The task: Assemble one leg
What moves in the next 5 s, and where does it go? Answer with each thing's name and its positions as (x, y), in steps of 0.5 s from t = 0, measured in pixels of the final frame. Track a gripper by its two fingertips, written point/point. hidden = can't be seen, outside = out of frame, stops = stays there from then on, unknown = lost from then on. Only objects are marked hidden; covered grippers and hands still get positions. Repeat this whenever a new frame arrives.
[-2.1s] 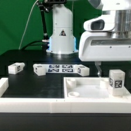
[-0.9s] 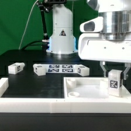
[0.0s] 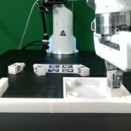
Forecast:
gripper: (112, 76)/(117, 80) (109, 75)/(127, 80) (106, 76)/outside (104, 77)/(129, 76) (110, 77)/(123, 77) (111, 77)/(122, 78) (111, 76)/(119, 79) (114, 75)/(117, 79) (112, 73)/(122, 80) (106, 75)/(129, 79) (105, 77)/(130, 78)

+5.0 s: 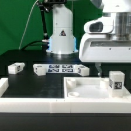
white table leg with tags: (116, 85) (116, 85) (116, 85) (116, 85) (116, 85) (116, 85) (116, 85) (116, 85) (116, 85) (116, 85) (114, 84)
gripper: (105, 77)/(130, 78) (107, 78)/(126, 77) (111, 77)/(122, 78) (113, 76)/(122, 79) (115, 76)/(119, 80) (115, 75)/(120, 81) (111, 74)/(128, 81) (107, 76)/outside (104, 78)/(129, 79) (111, 78)/(122, 78) (108, 77)/(119, 79)

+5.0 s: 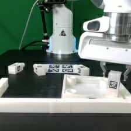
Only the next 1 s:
white table leg with tags: (114, 84) (105, 84) (108, 83)
white square tabletop: (90, 88) (86, 88) (87, 88)
gripper: (108, 77)/(119, 79) (98, 76)/(114, 80) (96, 75)/(117, 81)

